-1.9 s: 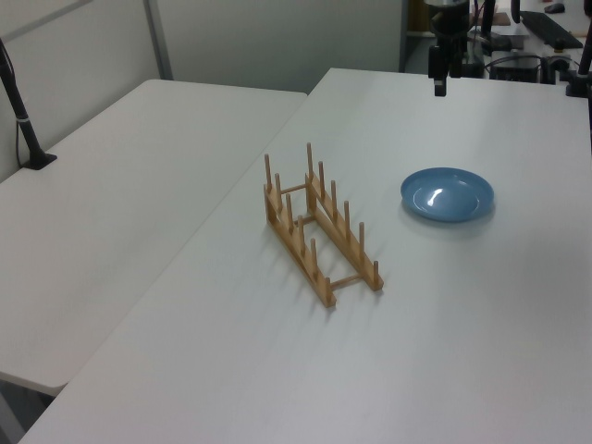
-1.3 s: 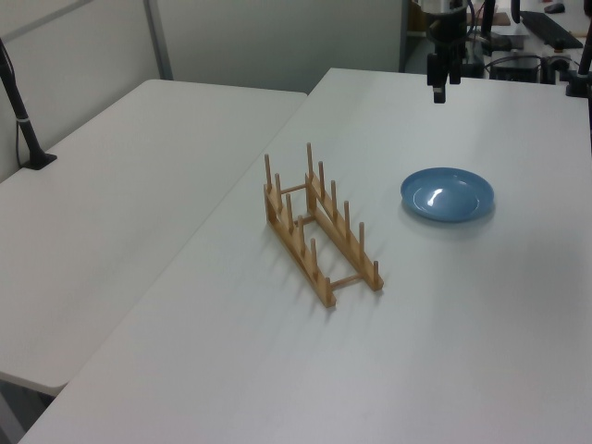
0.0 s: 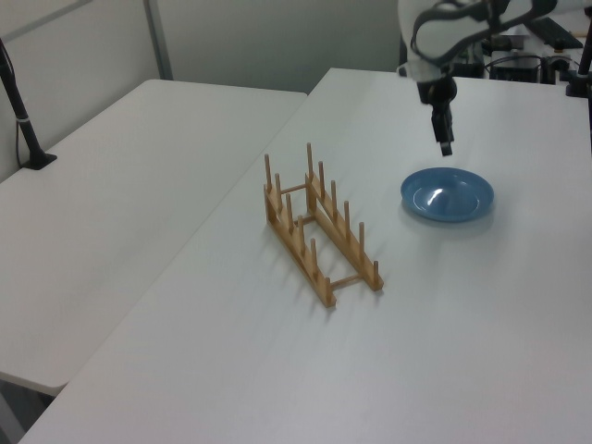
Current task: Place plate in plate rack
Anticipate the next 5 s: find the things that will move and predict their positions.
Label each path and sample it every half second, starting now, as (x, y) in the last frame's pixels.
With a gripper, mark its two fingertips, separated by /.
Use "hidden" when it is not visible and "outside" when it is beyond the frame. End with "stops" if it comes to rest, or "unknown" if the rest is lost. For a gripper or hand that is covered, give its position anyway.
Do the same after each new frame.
blue plate: (447, 194) (447, 194) (441, 196) (432, 196) (429, 196) (429, 196) (429, 196) (426, 197) (423, 198) (420, 193) (415, 162)
gripper: (451, 143)/(449, 156) (441, 166)/(440, 177) (437, 178)/(437, 183) (430, 162)/(430, 164) (408, 92)/(408, 93) (422, 114)/(423, 119) (427, 147)/(428, 158) (422, 172)/(423, 180) (419, 179)/(419, 181) (419, 165)/(419, 166) (416, 140)/(417, 141)

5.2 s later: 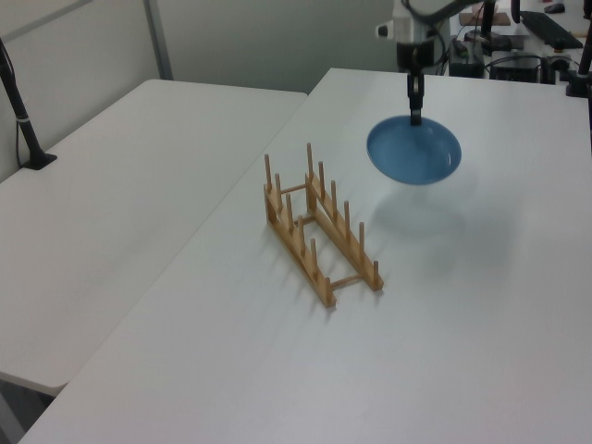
blue plate: (413, 150) (389, 82) (360, 85) (342, 112) (335, 157) (331, 191) (337, 213) (339, 220) (340, 230) (342, 239) (343, 240)
gripper: (417, 125)/(417, 126) (395, 51)/(395, 52) (366, 40)/(366, 42) (354, 60)/(354, 62) (345, 99)/(345, 102) (337, 141)/(337, 144) (344, 160)/(344, 163) (346, 167)/(346, 170) (348, 177)/(348, 180) (353, 190)/(353, 193) (350, 179)/(349, 202)

